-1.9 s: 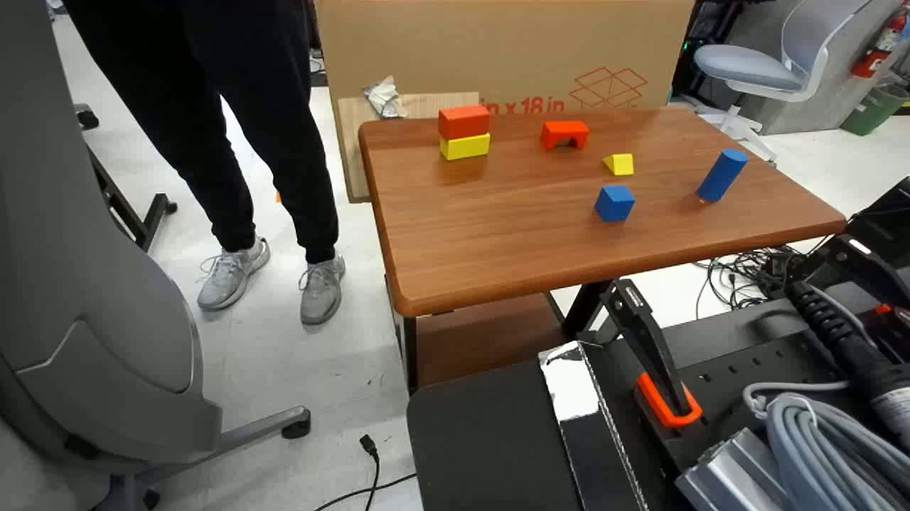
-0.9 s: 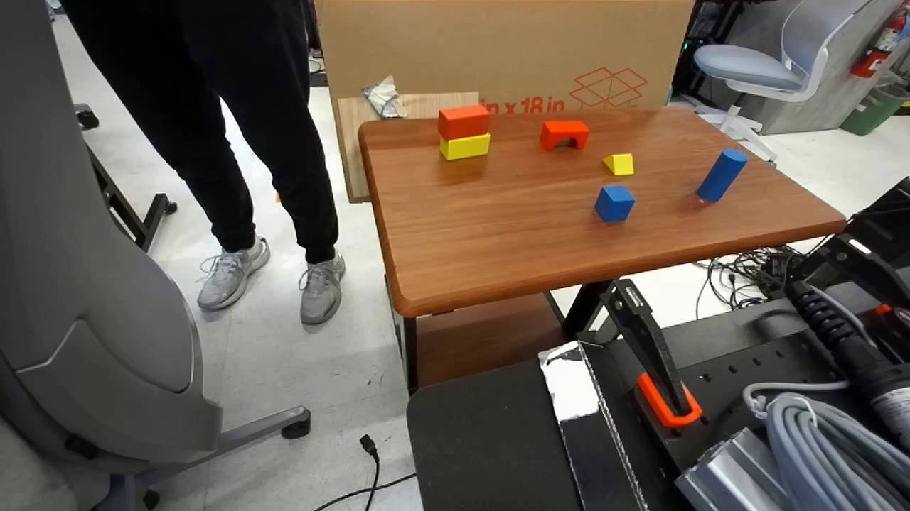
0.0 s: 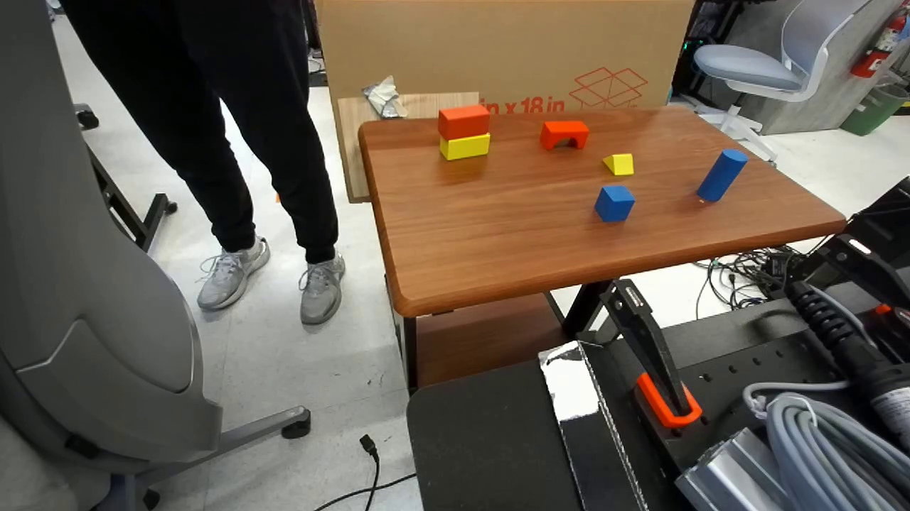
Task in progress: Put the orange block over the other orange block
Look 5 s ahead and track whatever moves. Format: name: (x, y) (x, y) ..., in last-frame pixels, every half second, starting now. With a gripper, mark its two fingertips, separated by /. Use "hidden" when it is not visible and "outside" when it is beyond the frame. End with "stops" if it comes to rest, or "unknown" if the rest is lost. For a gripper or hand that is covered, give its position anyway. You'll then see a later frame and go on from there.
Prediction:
gripper: outside outside outside outside outside outside (686, 22)/(617, 1) (644, 43)/(579, 26) (624, 73)/(562, 63) (607, 97)/(549, 90) (597, 116)/(541, 115)

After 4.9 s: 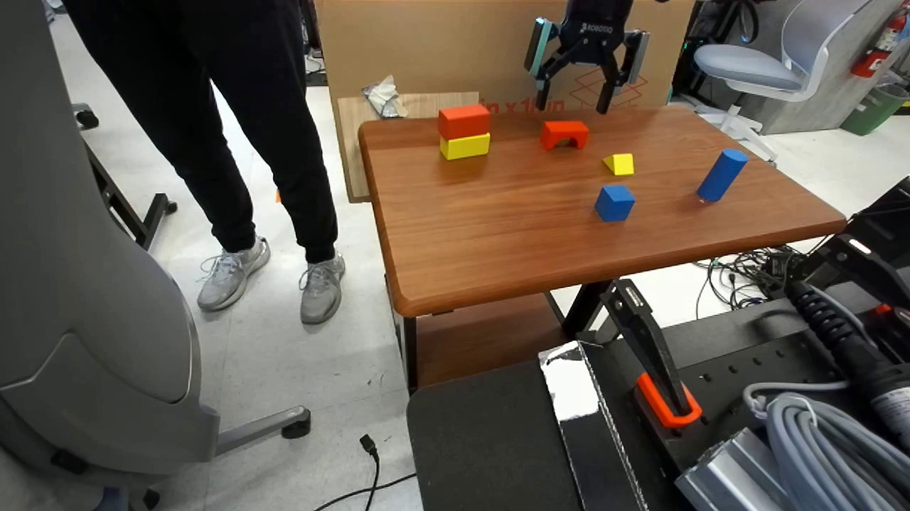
orange arch block: (564, 135) (564, 135) (557, 132) (548, 108) (542, 48) (525, 34) (509, 35) (488, 51) (473, 65) (471, 84) (469, 90)
gripper: (598, 114)/(542, 111) (587, 127)/(535, 129) (571, 135)/(534, 137) (562, 112)/(523, 116) (558, 50)/(513, 54) (541, 37)/(495, 40) (525, 40)/(479, 41) (503, 55)/(459, 55) (489, 70)/(447, 71) (485, 89)/(444, 91) (484, 93)/(442, 95)

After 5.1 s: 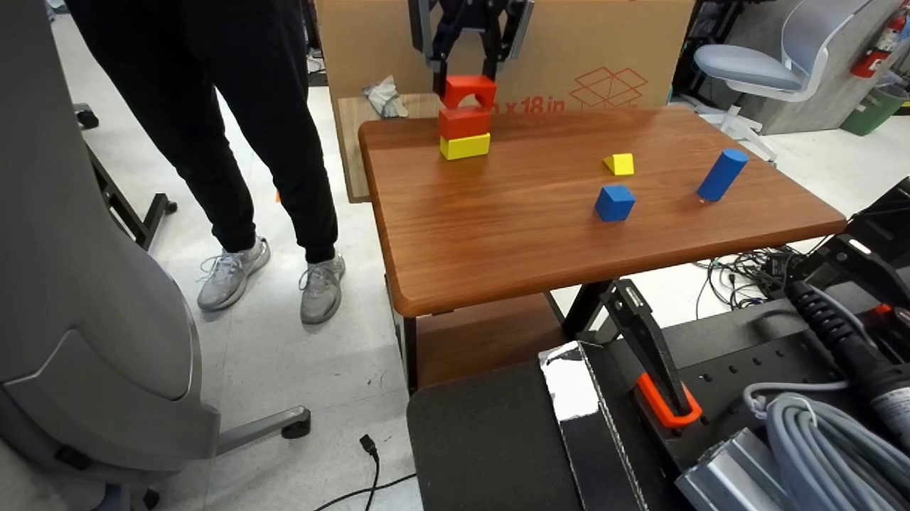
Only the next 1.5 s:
gripper: (484, 94)/(442, 96) (484, 99)/(441, 101) (495, 92)/(434, 95) (525, 59)/(459, 62)

